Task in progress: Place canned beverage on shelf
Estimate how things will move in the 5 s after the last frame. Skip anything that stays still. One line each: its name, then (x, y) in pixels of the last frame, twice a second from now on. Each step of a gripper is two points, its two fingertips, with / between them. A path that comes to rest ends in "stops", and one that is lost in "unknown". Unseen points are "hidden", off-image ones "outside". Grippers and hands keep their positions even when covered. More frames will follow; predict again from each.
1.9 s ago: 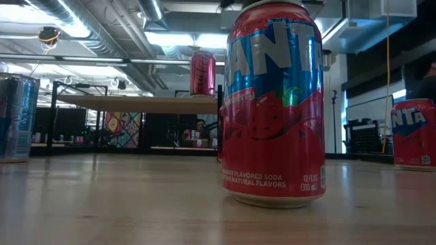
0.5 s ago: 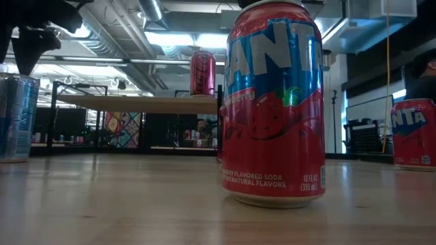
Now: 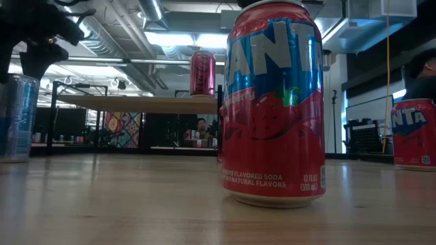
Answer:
slim blue and silver Red Bull can: (13, 118) (13, 118) (54, 68) (104, 57) (153, 59) (164, 69) (174, 73) stops
robot's left gripper: (33, 92)/(3, 85) (27, 106)/(1, 102) (58, 61)/(51, 49) (126, 31)/(128, 20) (148, 52)/(155, 49) (160, 63)/(167, 59) (167, 67)/(175, 63) stops
robot's right gripper: (242, 45)/(252, 58) (241, 45)/(252, 58) (249, 44)/(257, 57) (267, 29)/(271, 43) (273, 35)/(273, 48) (276, 37)/(276, 50) (277, 41)/(277, 53) stops

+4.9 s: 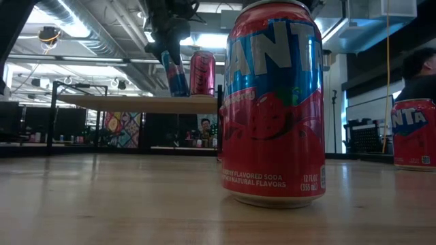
robot's left gripper: (170, 69)/(177, 64) (169, 70)/(178, 63) (169, 70)/(180, 63) (173, 69)/(186, 62) (169, 55)/(180, 47) (160, 30)/(167, 20) (152, 29)/(159, 19) (153, 34)/(162, 24) (154, 34)/(163, 24) (158, 30)/(165, 18) outside
robot's right gripper: (276, 41)/(276, 53) (276, 41)/(276, 53) (276, 41)/(276, 53) (274, 40)/(274, 52) (274, 40)/(274, 52) (256, 61)/(263, 69) (234, 90)/(245, 98) (230, 107)/(242, 114) (234, 116)/(242, 119) (250, 73)/(254, 81) outside

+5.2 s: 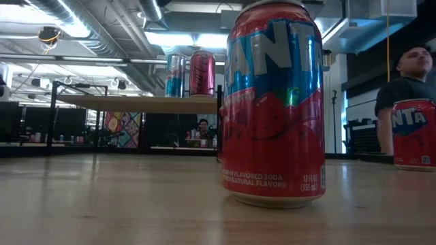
robot's right gripper: outside outside outside outside outside outside outside outside outside outside/(235, 15) (214, 64)/(211, 75)

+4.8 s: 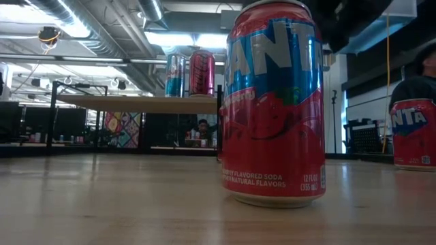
slim blue and silver Red Bull can: hidden (219, 110) (217, 122) (217, 122) (217, 122) (217, 122) (217, 122) (215, 114) (195, 73) (168, 40) (162, 57)
robot's left gripper: outside outside outside outside (218, 20)/outside (216, 68)/(226, 45) (216, 97)/(229, 83) (216, 101)/(227, 94) (198, 45)/(209, 33) (156, 22)/(169, 13) (158, 44)/(172, 40)
robot's right gripper: (230, 43)/(224, 57) (203, 76)/(202, 85) (201, 89)/(200, 97) (231, 42)/(224, 63) (320, 7)/(307, 38) (331, 9)/(320, 42) (330, 19)/(319, 50) stops

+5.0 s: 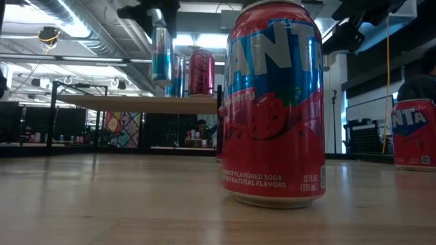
slim blue and silver Red Bull can: (162, 57) (167, 63) (172, 68) stops
robot's left gripper: (158, 44)/(172, 40) (165, 54)/(179, 51) (169, 57)/(183, 53) (168, 58)/(184, 53) (168, 58)/(185, 53) (168, 44)/(188, 33) (144, 10)/outside outside outside (117, 1)/outside (121, 3)/outside
robot's right gripper: (330, 18)/(319, 49) (330, 19)/(319, 49) (328, 22)/(318, 50) (328, 22)/(317, 50) (328, 22)/(317, 50) (328, 22)/(317, 50) (328, 21)/(317, 49) (319, 30)/(311, 55) (255, 63)/(263, 77) (220, 92)/(234, 103) (221, 109)/(234, 116)

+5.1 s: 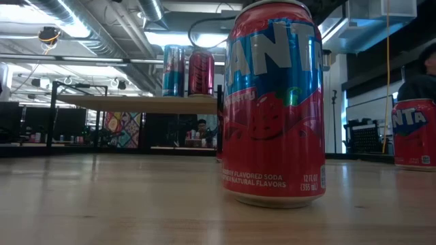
red Coca-Cola can: (232, 133) (201, 119) (164, 117) (152, 127) (151, 128) (151, 128) (151, 128) (151, 128) (149, 124) (142, 113) (144, 38)
robot's left gripper: (123, 2)/outside (122, 3)/outside (119, 6)/outside (114, 6)/outside (117, 11)/outside (132, 50)/(152, 35) (144, 87)/(173, 80) (143, 104)/(173, 102) (140, 117)/(170, 117) (136, 103)/(157, 102) (137, 34)/(153, 26)
robot's right gripper: (223, 110)/(233, 115) (193, 81)/(207, 91) (151, 88)/(169, 98) (145, 96)/(165, 106) (167, 57)/(187, 71) (259, 18)/(268, 27) (306, 24)/(311, 33) (325, 32)/(326, 40) (325, 37)/(325, 44) (320, 33)/(320, 40) (314, 22)/(314, 35)

